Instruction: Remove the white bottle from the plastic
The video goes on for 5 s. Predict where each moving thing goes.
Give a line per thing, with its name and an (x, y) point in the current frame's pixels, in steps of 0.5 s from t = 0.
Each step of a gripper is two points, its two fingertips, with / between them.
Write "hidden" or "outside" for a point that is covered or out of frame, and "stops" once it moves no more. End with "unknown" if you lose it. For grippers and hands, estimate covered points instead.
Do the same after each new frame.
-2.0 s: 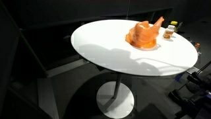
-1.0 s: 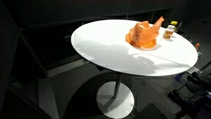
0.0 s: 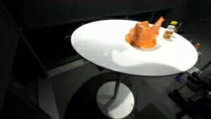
gripper: outside outside outside outside outside outside (159, 12)/(151, 13) (155, 22)/(146, 22) (153, 26)/(144, 27) (151, 27)/(142, 28) (147, 25)/(138, 26)

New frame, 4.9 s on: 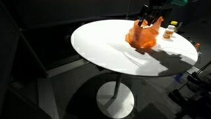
gray bottle with white top: (137, 35) (137, 35) (137, 35) (137, 35) (142, 29) (147, 19) (143, 10) (141, 19) (139, 29) (139, 35) (139, 39)
gripper: (148, 26)/(139, 26) (145, 27)/(136, 27) (143, 29)/(136, 29) (140, 28)/(137, 28) (146, 24)/(142, 24) (152, 13)/(149, 14) outside (145, 7)/(142, 7) (144, 23)/(141, 23) (143, 29)/(139, 30) (142, 33)/(139, 34)

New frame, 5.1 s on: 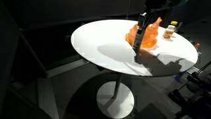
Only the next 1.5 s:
gripper: (142, 32)/(139, 34) (147, 25)/(139, 27) (167, 14)/(156, 15) (196, 1)/(183, 1)

